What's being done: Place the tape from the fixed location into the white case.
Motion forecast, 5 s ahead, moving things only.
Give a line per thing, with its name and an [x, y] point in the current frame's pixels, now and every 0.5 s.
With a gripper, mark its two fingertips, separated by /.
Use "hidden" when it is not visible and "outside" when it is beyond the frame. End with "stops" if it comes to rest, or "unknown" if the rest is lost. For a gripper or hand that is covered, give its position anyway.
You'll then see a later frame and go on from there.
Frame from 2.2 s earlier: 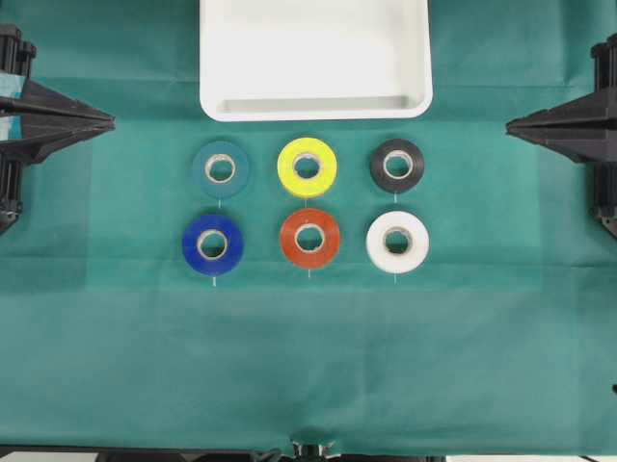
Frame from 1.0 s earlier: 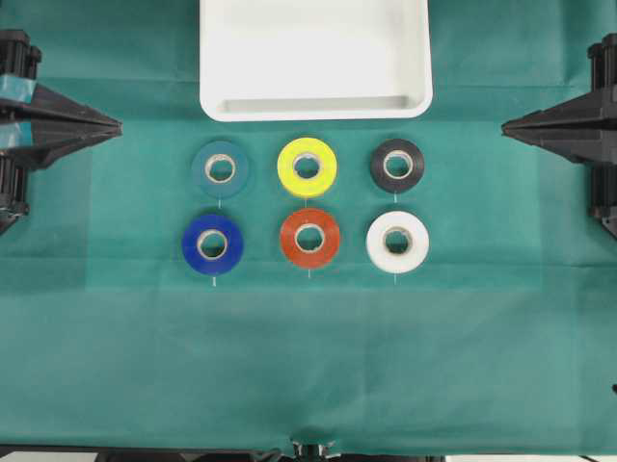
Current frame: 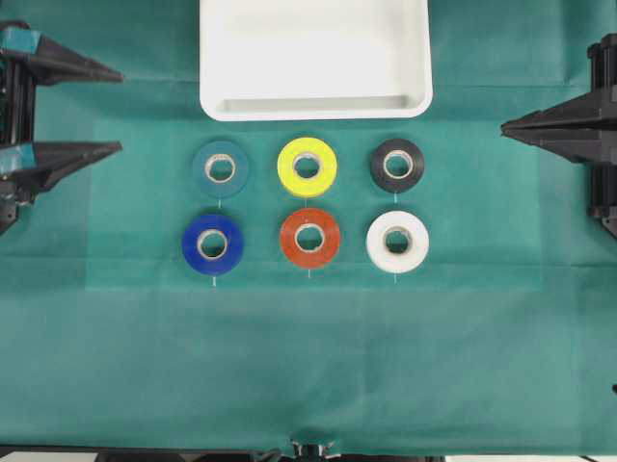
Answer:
robot's left gripper: [114, 65]/[110, 154] [115, 50]/[117, 137] [146, 52]/[149, 137] [191, 47]/[197, 132] [200, 51]/[206, 134] [209, 87]/[220, 159] [201, 101]/[220, 169] [199, 102]/[220, 169] [205, 100]/[226, 167] [215, 120]/[236, 183] [227, 148]/[246, 208]

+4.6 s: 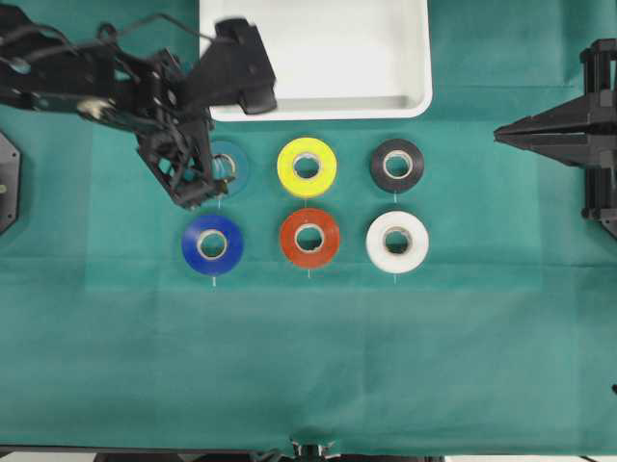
teal tape roll: [220, 169] [220, 169] [220, 169] [220, 169] [220, 169] [220, 169] [219, 169] [218, 169] [215, 161] [210, 148] [189, 121]
robot's left gripper: [217, 126]/[238, 188] [228, 148]/[247, 208] [228, 157]/[248, 215] [230, 165]/[249, 221] [230, 169]/[250, 224] [232, 170]/[250, 220] [236, 183]/[241, 196] [236, 184]/[240, 196] [230, 182]/[235, 195] [225, 168]/[229, 182] [204, 142]/[208, 159]

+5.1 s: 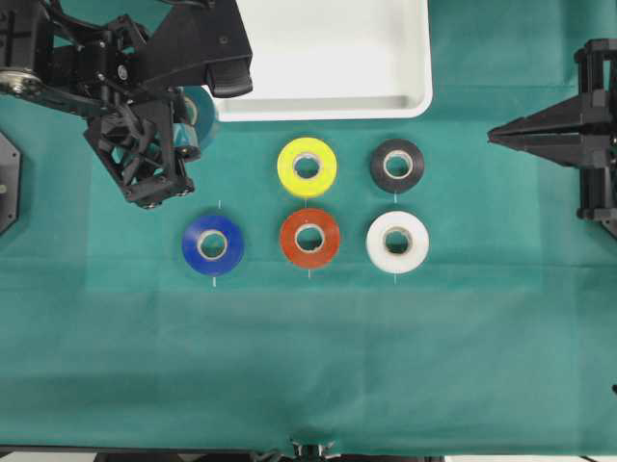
teal tape roll: [186, 116] [182, 110] [182, 110] [179, 74] [170, 27] [191, 9] [246, 0] [282, 0] [299, 7] [302, 25] [303, 34]
robot's left gripper: [199, 140]/[203, 157] [195, 135]/[199, 152] [195, 135]/[199, 152] [195, 116]/[201, 133] [185, 37]/[192, 53] [191, 23]/[199, 38] [263, 5]/[269, 21] outside/[316, 10] [317, 11]/[322, 26] [323, 39]/[327, 53] [321, 44]/[326, 56]

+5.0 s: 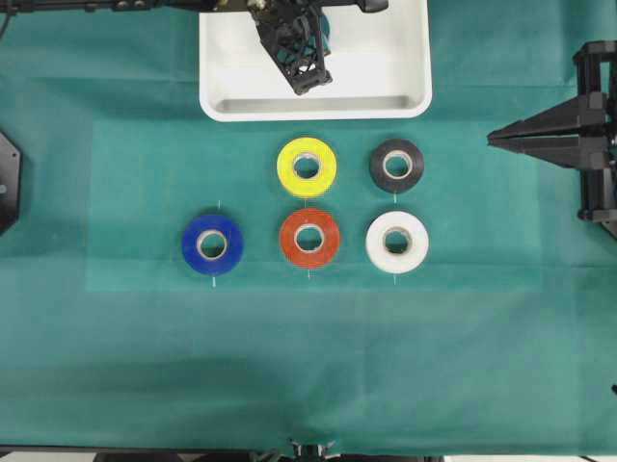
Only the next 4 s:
robot's left gripper: [322, 43]/[326, 56] [324, 46]/[329, 58] [318, 38]/[332, 78] [318, 34]/[334, 86] [322, 2]/[339, 60] outside/[333, 36] outside/[323, 22] stops

